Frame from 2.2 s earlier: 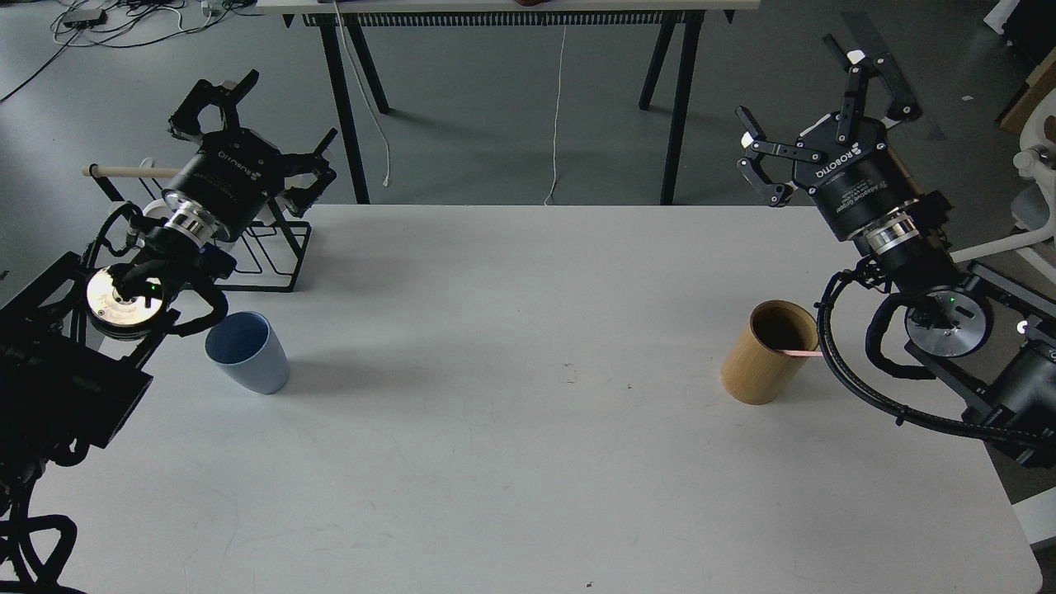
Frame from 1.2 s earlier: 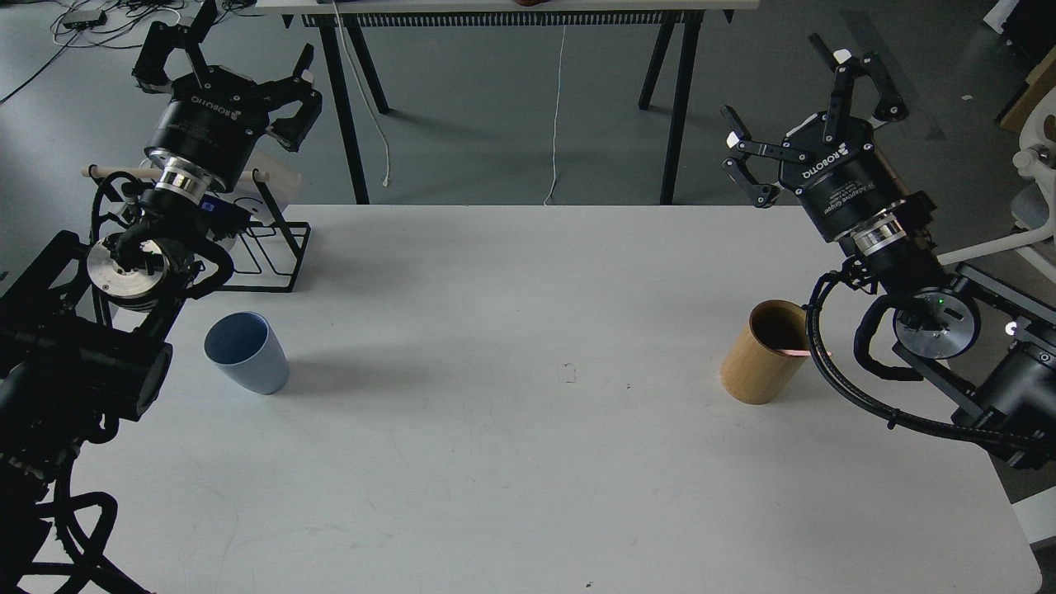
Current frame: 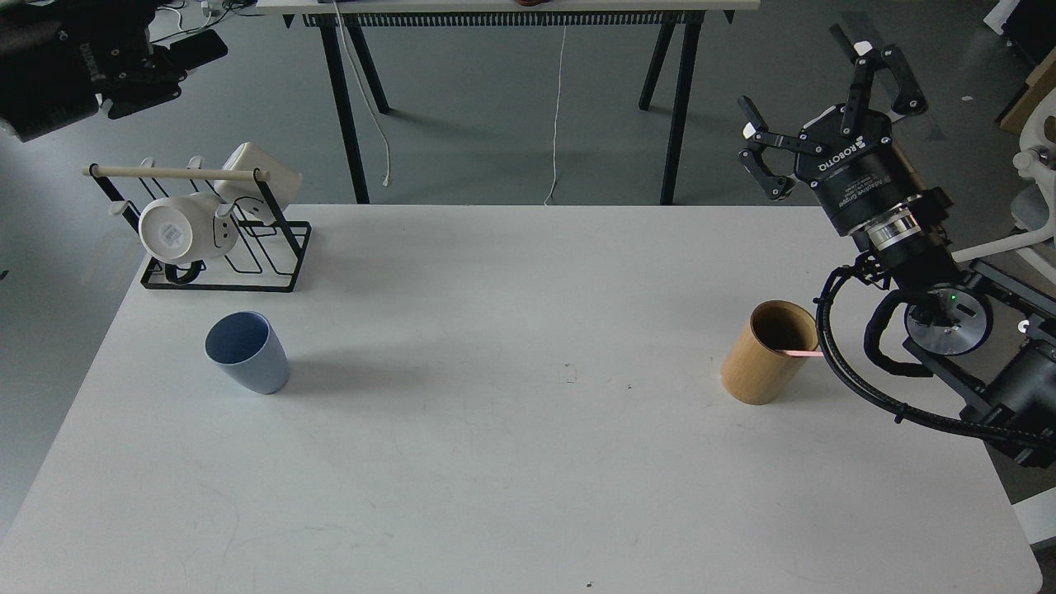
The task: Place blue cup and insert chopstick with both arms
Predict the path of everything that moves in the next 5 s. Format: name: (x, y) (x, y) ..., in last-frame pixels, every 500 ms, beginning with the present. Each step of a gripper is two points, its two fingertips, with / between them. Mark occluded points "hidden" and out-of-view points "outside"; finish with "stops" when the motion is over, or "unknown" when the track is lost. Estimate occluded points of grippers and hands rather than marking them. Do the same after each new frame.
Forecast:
blue cup: (248, 353) (248, 353) (248, 353) (248, 353) (248, 353) (248, 353) (246, 361) (263, 342) (405, 359) (590, 393) (580, 378)
robot's left gripper: outside/(218, 49) (263, 273)/(211, 250) (253, 313)/(200, 295) (237, 319)/(182, 308) (230, 328)/(176, 318) (221, 347)/(191, 342) (208, 342)/(202, 341) (213, 333)/(213, 333) (419, 298)/(419, 298) (573, 364)/(573, 364) (562, 343)/(562, 343)
robot's right gripper: (837, 27)/(751, 92) (837, 41)/(753, 104) (832, 55)/(750, 117) (832, 60)/(750, 121) (832, 64)/(751, 125) (835, 71)/(754, 132) (834, 77)/(754, 137) (835, 86)/(756, 145) (888, 68)/(804, 127) (932, 53)/(842, 112) (927, 73)/(841, 131)

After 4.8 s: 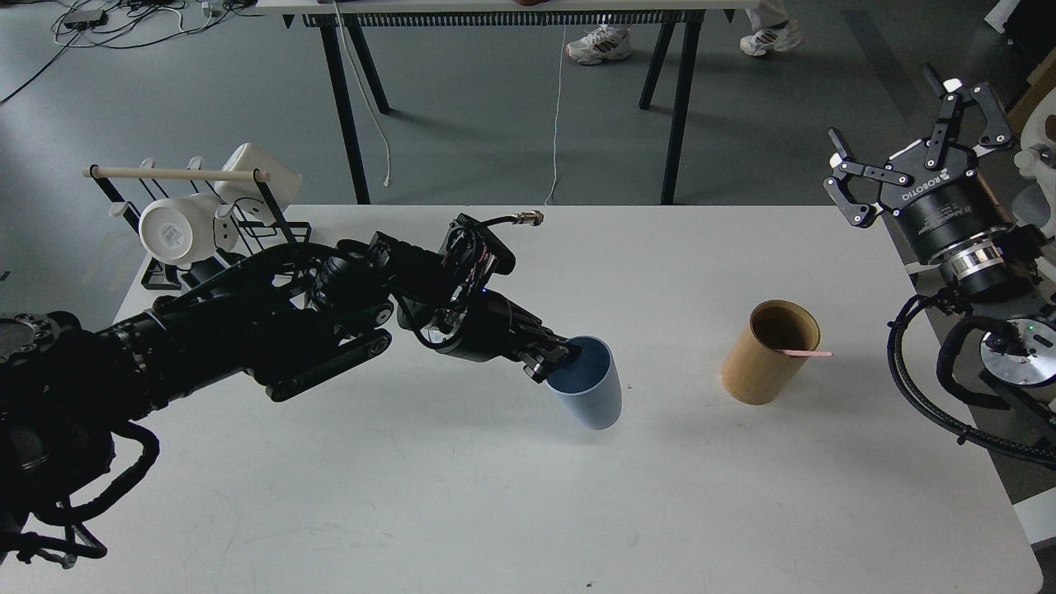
blue cup: (582, 381) (572, 372) (556, 365) stops
robot's left gripper: (568, 350)/(568, 350) (563, 342)/(562, 341) (548, 338)/(547, 336) (540, 335)/(533, 325) (548, 332)/(520, 302) (565, 190)/(532, 195) (442, 85)/(441, 128) (433, 111)/(432, 154) (433, 126)/(432, 169) (431, 130)/(429, 173) (433, 138)/(431, 181)
robot's right gripper: (930, 66)/(842, 124) (928, 74)/(841, 131) (922, 78)/(836, 135) (921, 84)/(836, 140) (924, 83)/(838, 139) (943, 20)/(862, 91) (1026, 54)/(1002, 126) (976, 211)/(1029, 216) (942, 364)/(997, 364) (835, 388)/(880, 388) (811, 348)/(855, 344)

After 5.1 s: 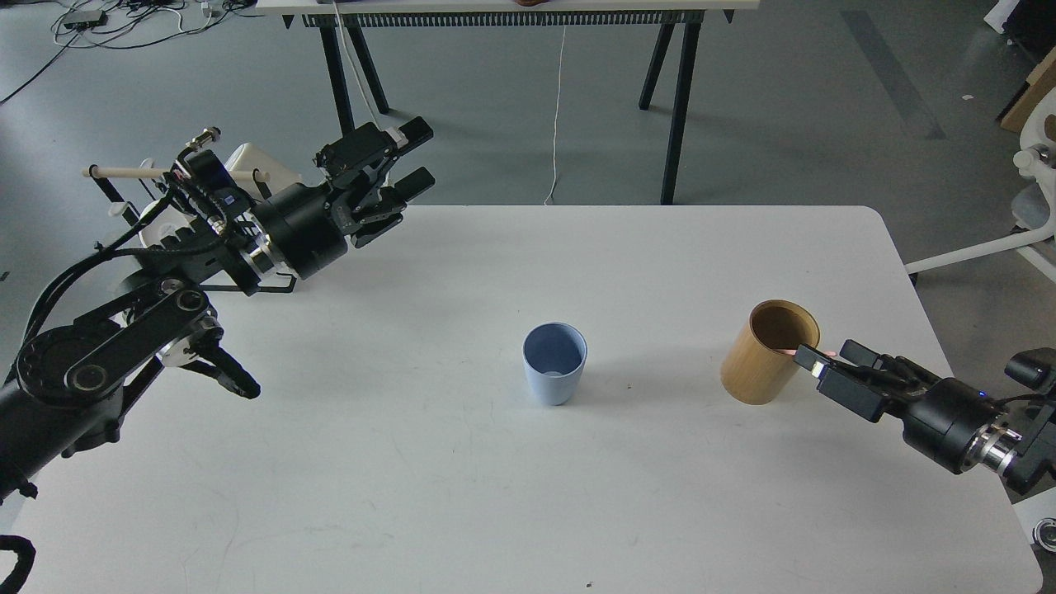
pink chopstick: (782, 353) (782, 353) (797, 351) (798, 350) (802, 350) (809, 347) (815, 343) (817, 342) (816, 337) (818, 325) (831, 308)
robot's left gripper: (434, 139)/(432, 182) (431, 151)/(429, 194) (429, 153)/(427, 197) (433, 156)/(431, 199) (431, 161)/(429, 204) (428, 172)/(426, 214) (430, 176)/(427, 219) (425, 181)/(423, 224) (423, 184)/(421, 226) (425, 195)/(422, 237) (425, 196)/(422, 238)
robot's right gripper: (805, 347)/(849, 344) (800, 327)/(836, 323) (801, 331)/(832, 328) (806, 334)/(827, 332) (813, 329)/(824, 328) (816, 323)/(824, 323) (839, 298)/(845, 298) (843, 296)/(844, 296) (840, 290)/(840, 290) (847, 266)/(847, 266) (867, 244)/(867, 244)

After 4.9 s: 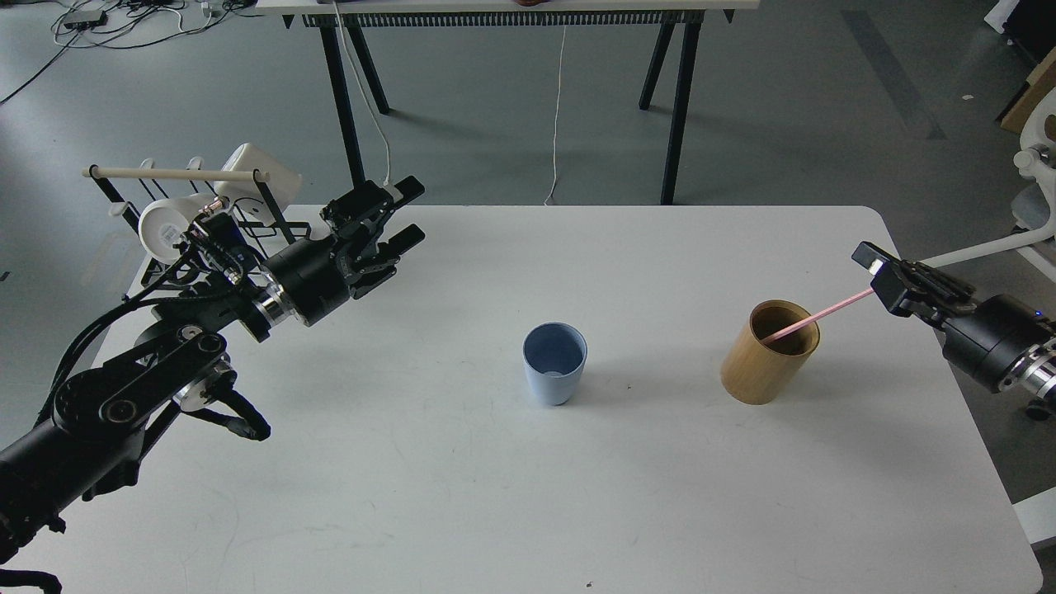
pink chopstick: (828, 310) (850, 292) (808, 262) (765, 231) (677, 239) (616, 284) (616, 295) (592, 320) (589, 343) stops
robot's left gripper: (425, 196)/(422, 238) (425, 196)/(422, 238) (425, 199)/(422, 241) (425, 201)/(422, 243) (396, 208)/(393, 250) (346, 197)/(351, 243) (350, 196)/(355, 243) (349, 197)/(354, 244) (349, 198)/(355, 245) (346, 166)/(358, 217) (339, 152)/(359, 206)
robot's right gripper: (864, 247)/(864, 247) (904, 217)/(904, 217) (940, 197)/(940, 197) (907, 125)/(907, 125) (702, 163)/(702, 163) (646, 202)/(646, 202) (637, 226)/(637, 226) (607, 248)/(614, 245) (590, 245)/(623, 233) (650, 108)/(679, 133) (686, 65)/(648, 151)

